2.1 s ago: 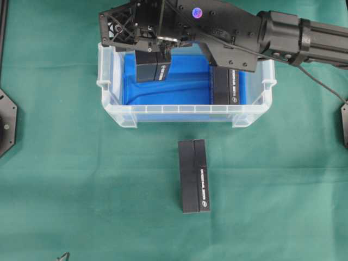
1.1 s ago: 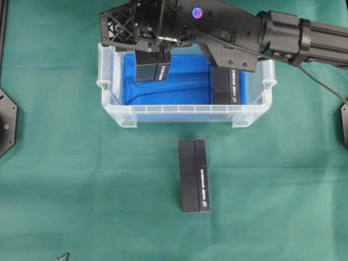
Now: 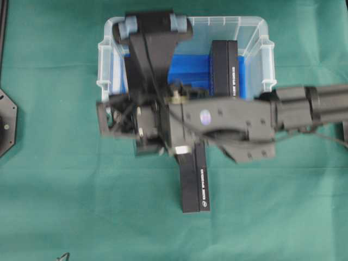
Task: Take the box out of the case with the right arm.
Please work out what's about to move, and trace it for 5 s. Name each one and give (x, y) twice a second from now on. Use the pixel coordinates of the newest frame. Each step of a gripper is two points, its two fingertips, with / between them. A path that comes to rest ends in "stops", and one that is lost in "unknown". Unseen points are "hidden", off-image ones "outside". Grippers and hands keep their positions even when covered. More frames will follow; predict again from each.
slim black box: (150, 115) (154, 152) (156, 152) (152, 161) (148, 173) (146, 178) stops
robot's right gripper: (127, 102)/(162, 102) (129, 143)/(165, 141) (133, 140)/(168, 138) (131, 152)/(165, 151) (129, 169)/(159, 171) (134, 173)/(162, 176) (128, 175)/(165, 179) (132, 156)/(173, 160) (141, 158)/(183, 159) (200, 158)/(243, 158) (294, 151)/(335, 152)

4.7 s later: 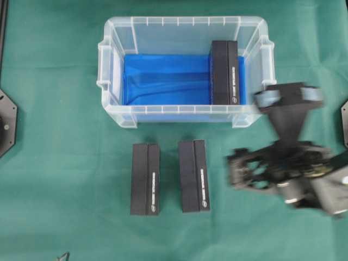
robot's right gripper: (237, 156)/(280, 156) (306, 144)/(347, 145) (297, 112)/(338, 111) (296, 58)/(336, 58) (295, 56)/(335, 56) (269, 57)/(308, 58) (216, 57)/(256, 56) (210, 57)/(250, 56) stops

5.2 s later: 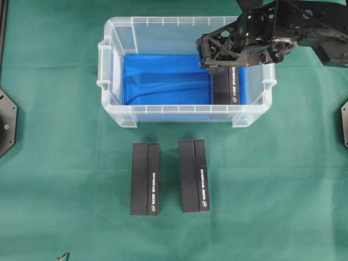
black box with blue side: (224, 72) (224, 72) (224, 72) (224, 72) (224, 72) (224, 72) (221, 72) (227, 63) (234, 52) (236, 50) (236, 50)
robot's right gripper: (210, 57)/(249, 56) (210, 57)/(249, 56) (210, 64)/(248, 63) (207, 73)/(244, 71) (204, 73)/(240, 72) (205, 73)/(239, 72) (209, 74)/(235, 73) (212, 52)/(242, 51) (220, 35)/(253, 34) stops

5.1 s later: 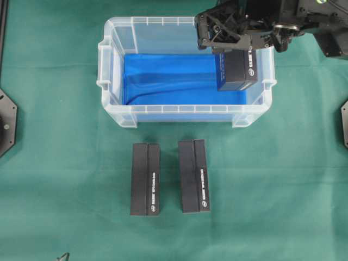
black box with blue side: (236, 50) (236, 51) (237, 51) (243, 74) (250, 145) (259, 172) (253, 179) (246, 184) (241, 188) (238, 188) (237, 187)
robot's right gripper: (221, 33)/(255, 33) (221, 34)/(255, 33) (222, 35)/(256, 34) (228, 68)/(263, 66) (236, 134)/(272, 132) (248, 166)/(284, 164) (245, 168)/(280, 166) (229, 176)/(260, 176) (230, 179)/(259, 180) (227, 181)/(255, 182) (224, 180)/(262, 182)

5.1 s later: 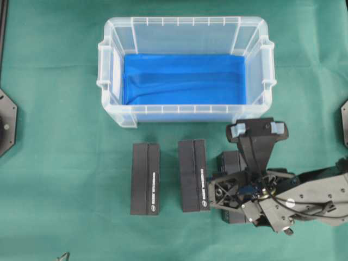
robot's right gripper: (225, 179)/(263, 181) (235, 159)/(280, 163) (245, 154)/(292, 156) (293, 150)/(338, 152) (311, 141)/outside (303, 89)/(347, 89) (304, 58)/(347, 58) (303, 61)/(346, 61) stops

